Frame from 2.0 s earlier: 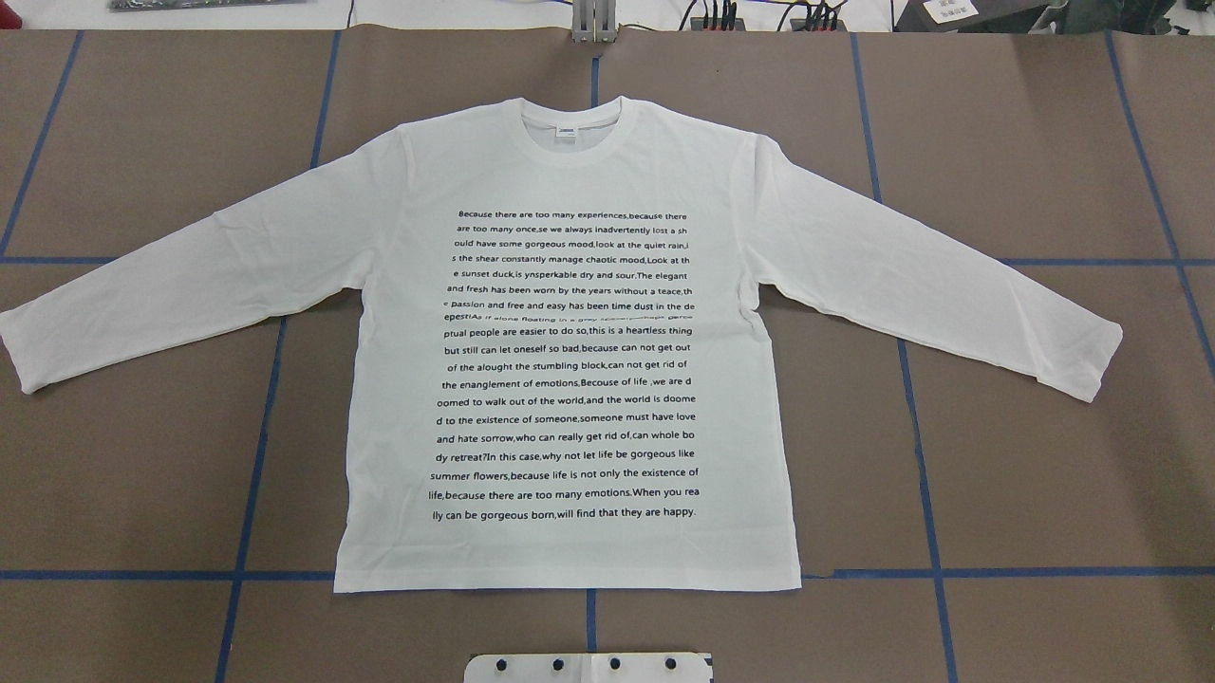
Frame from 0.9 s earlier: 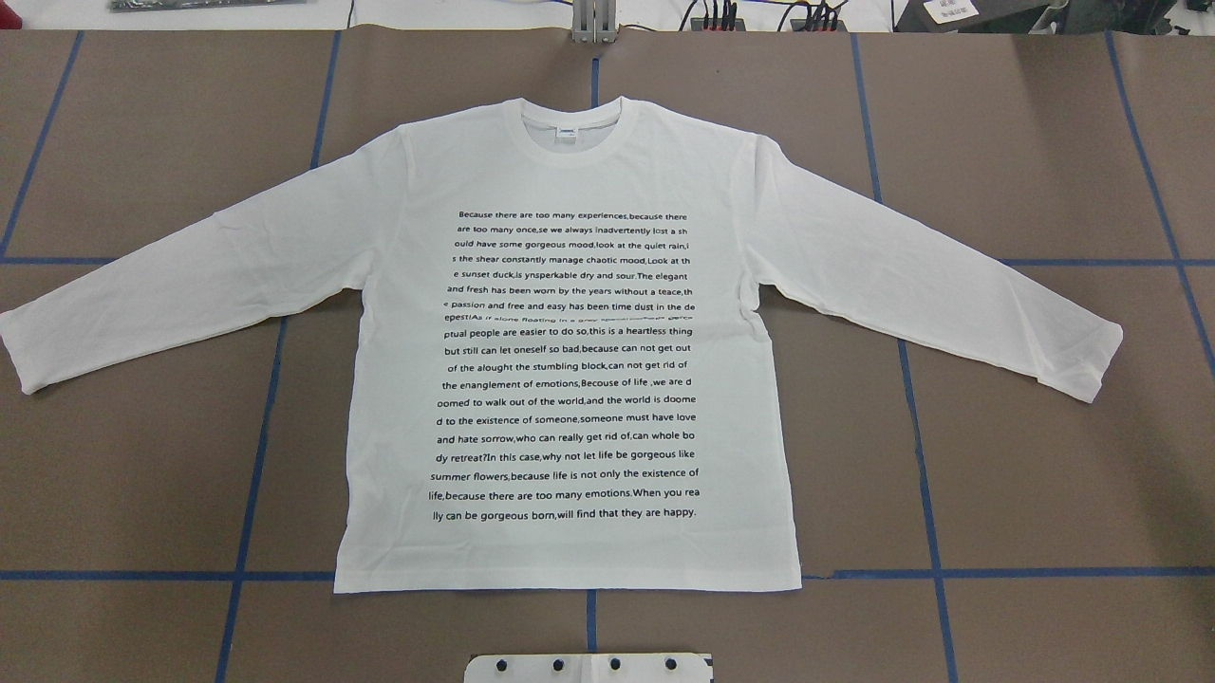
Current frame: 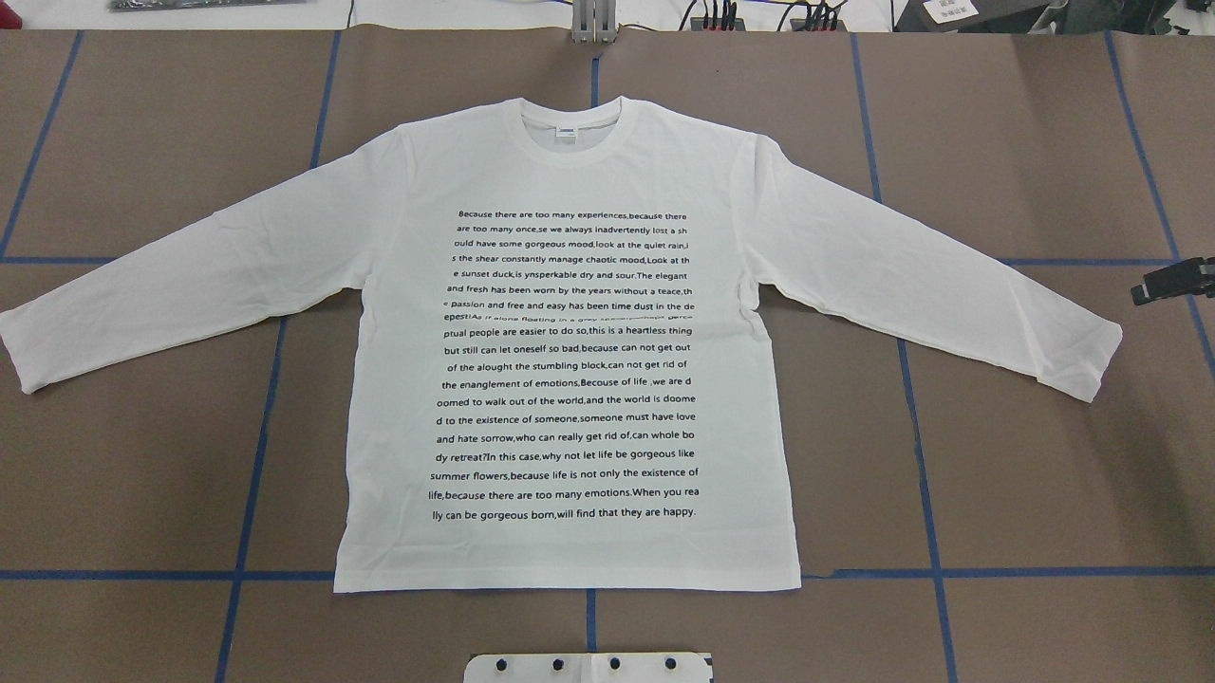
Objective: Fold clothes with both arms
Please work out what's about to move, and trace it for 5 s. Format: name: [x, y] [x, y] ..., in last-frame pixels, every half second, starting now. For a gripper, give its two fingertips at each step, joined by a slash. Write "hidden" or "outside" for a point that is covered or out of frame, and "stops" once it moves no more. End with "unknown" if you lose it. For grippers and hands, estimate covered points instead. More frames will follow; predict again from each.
white long-sleeve printed shirt: [562, 326] [562, 326] [562, 326] [562, 326] [562, 326] [561, 325] [554, 324] [544, 324] [534, 326] [527, 330] [522, 332]
robot's right gripper: [1138, 298]/[1204, 291] [1073, 344]/[1138, 349] [1061, 361]/[1118, 366] [1065, 375]/[1117, 379] [1078, 381]/[1097, 383] [1074, 368]/[1076, 368] [1031, 282]/[1033, 282] [869, 182]/[871, 183] [686, 129]/[688, 129] [532, 138]/[534, 138] [462, 174]/[464, 174]

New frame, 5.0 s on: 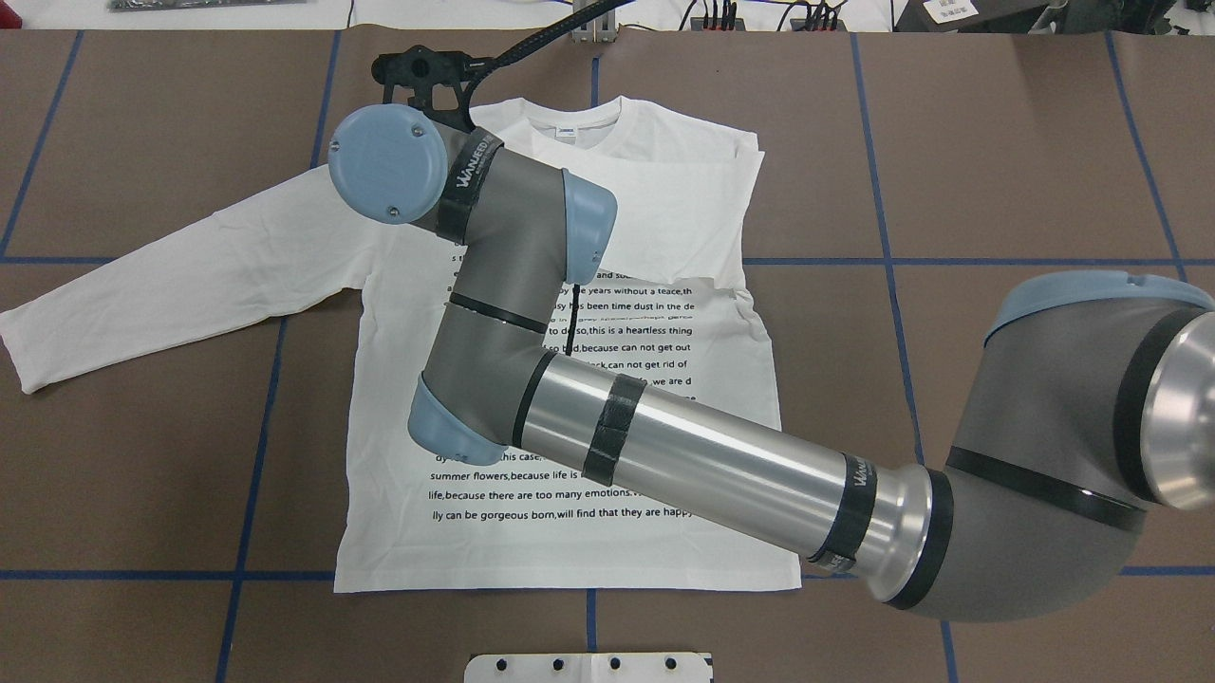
robot's left gripper: outside outside outside outside outside outside outside outside/[9, 363] outside/[50, 393] [21, 383]/[43, 391] [28, 385]/[37, 388]
robot's right gripper: [460, 175]/[462, 175] [411, 216]/[414, 216] [391, 238]/[409, 237] [376, 233]/[450, 231] [470, 193]/[546, 192] [679, 168]/[756, 153] [909, 157]/[981, 131] [967, 166]/[1039, 139] stops

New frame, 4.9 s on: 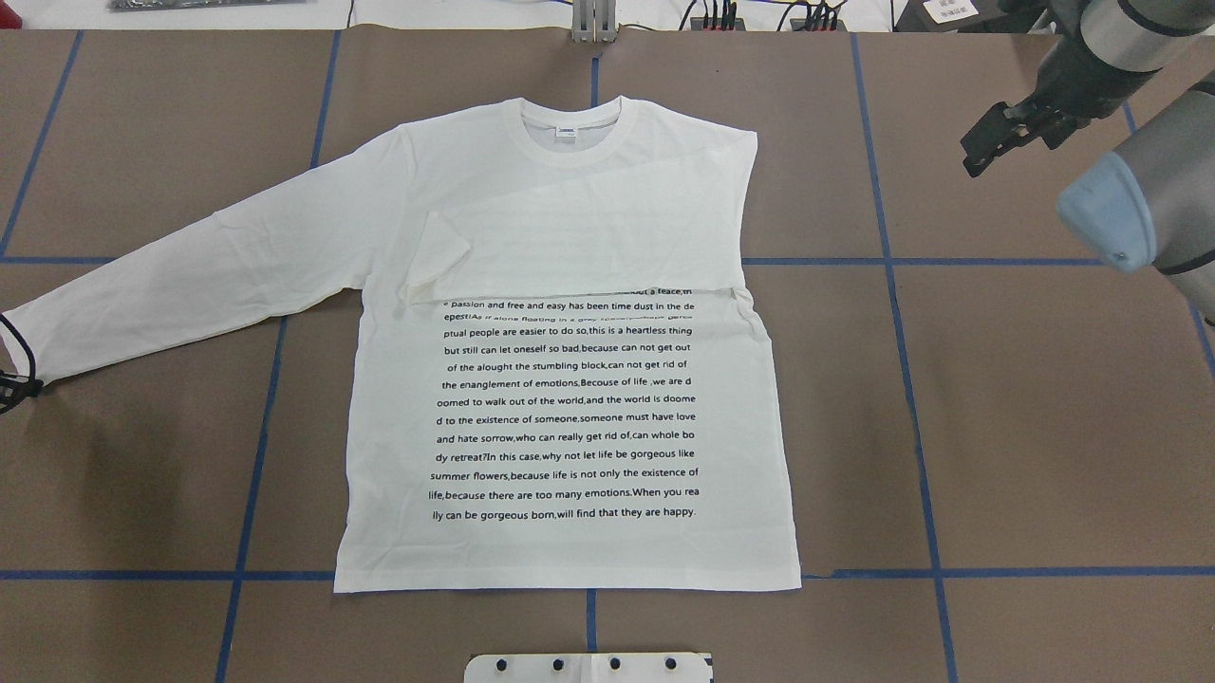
white long-sleeve printed shirt: [522, 332] [524, 332] [530, 332] [542, 333] [554, 338] [565, 345] stops
robot's left gripper: [25, 384]/[40, 389] [48, 374]/[48, 375] [103, 312]/[103, 312] [192, 208]/[193, 208] [349, 154]/[349, 154] [531, 167]/[531, 167] [644, 212]/[644, 211] [685, 296]/[691, 295] [652, 317]/[710, 309] [560, 274]/[627, 272] [389, 211]/[455, 227]
robot's right gripper: [971, 170]/[1044, 143] [971, 170]/[1043, 144] [971, 169]/[1044, 143] [971, 169]/[1044, 142] [971, 169]/[1044, 143] [972, 170]/[1045, 144] [972, 171]/[1045, 144] [973, 172]/[1046, 145] [969, 173]/[1041, 147] [855, 197]/[928, 182] [701, 213]/[774, 205]

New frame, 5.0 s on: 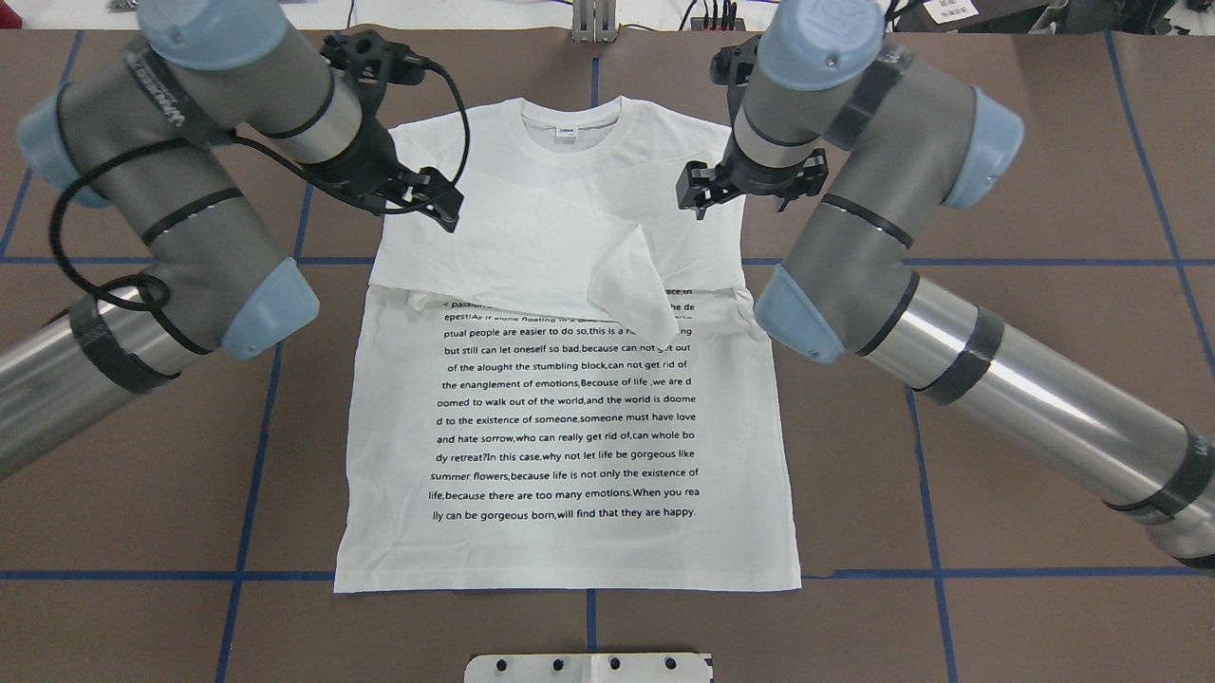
robot's left gripper: [382, 209]/[448, 225] [258, 178]/[317, 206] [250, 176]/[308, 205] [250, 177]/[309, 205] [251, 178]/[310, 206] [251, 178]/[310, 206] [252, 177]/[311, 205] [245, 204]/[313, 222] [283, 319]/[359, 323] [314, 453]/[389, 445] [320, 534]/[392, 520]
robot's right gripper: [696, 213]/[769, 206] [577, 232]/[647, 230] [559, 253]/[625, 249] [579, 263]/[642, 253] [619, 272]/[678, 248] [709, 253]/[765, 213] [764, 223]/[819, 179] [766, 259]/[834, 240] [798, 365]/[873, 362] [773, 463]/[850, 464] [764, 482]/[841, 484]

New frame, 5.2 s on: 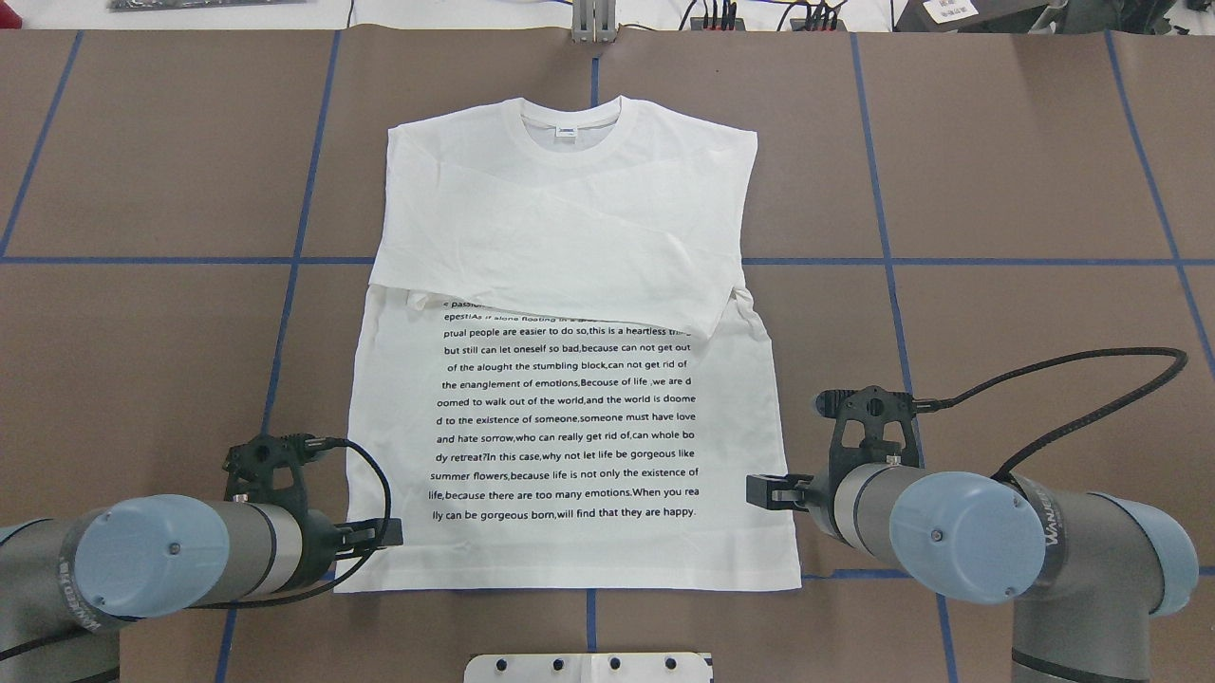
white long-sleeve printed shirt: [570, 351] [570, 351] [570, 351] [570, 351] [570, 353] [569, 355] [568, 357] [568, 357] [568, 357] [572, 376] [579, 408]
robot's left gripper: [323, 546]/[392, 534] [346, 561]/[379, 556] [342, 568]/[372, 563] [343, 572]/[367, 568] [351, 572]/[354, 572] [350, 580]/[352, 580] [351, 582]/[354, 582] [351, 582]/[354, 582] [351, 582]/[354, 581] [354, 582]/[356, 582] [340, 607]/[343, 607]
robot's right gripper: [764, 484]/[841, 486] [764, 486]/[840, 488] [764, 488]/[840, 490] [763, 490]/[840, 492] [760, 502]/[836, 504] [752, 532]/[825, 537] [765, 559]/[810, 562] [767, 568]/[809, 571] [777, 572]/[794, 573] [795, 568]/[797, 569] [867, 580]/[869, 580]

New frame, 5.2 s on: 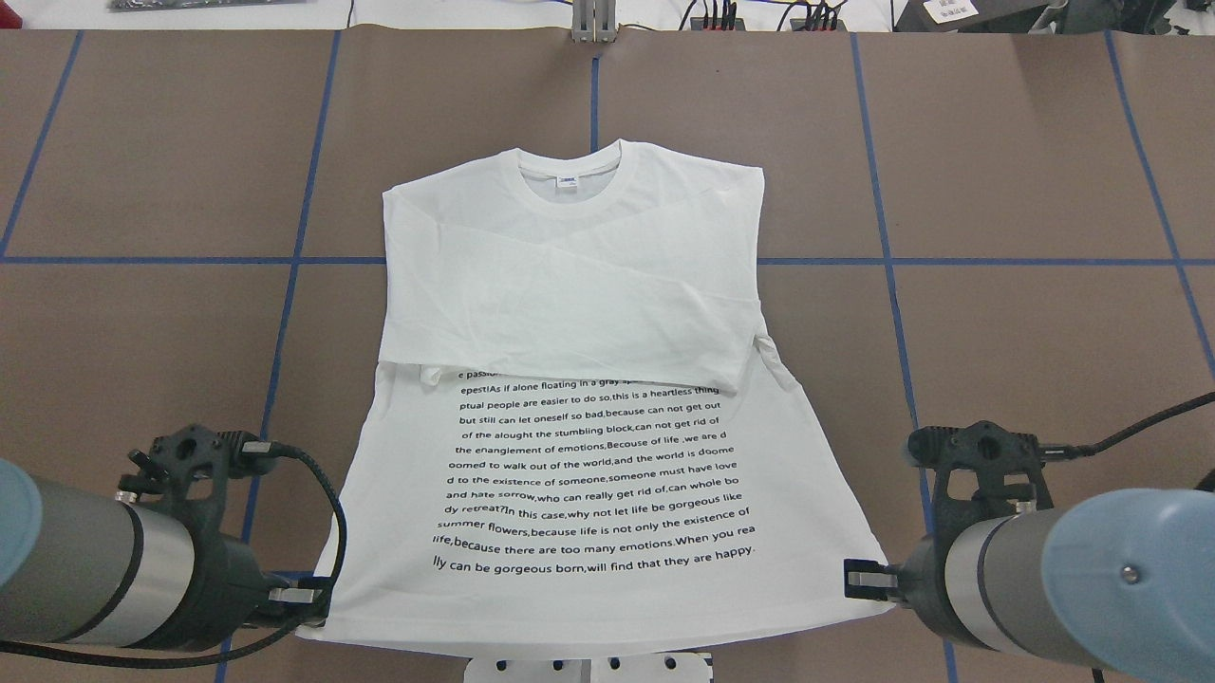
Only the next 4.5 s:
white long-sleeve printed shirt: [581, 417] [582, 380] [575, 297] [578, 292] [581, 286] [580, 281] stops
robot's left gripper: [323, 607]/[326, 607] [339, 474]/[342, 474] [322, 303]/[325, 303] [360, 229]/[362, 229] [392, 189]/[394, 189] [396, 188]/[398, 188] [352, 198]/[379, 203] [326, 272]/[390, 281] [336, 330]/[394, 337] [370, 359]/[403, 360]
robot's right gripper: [882, 583]/[885, 583] [853, 457]/[856, 457] [830, 284]/[833, 284] [778, 197]/[781, 197] [755, 161]/[757, 161] [765, 169]/[769, 169] [739, 166]/[789, 166] [728, 166]/[799, 166] stops

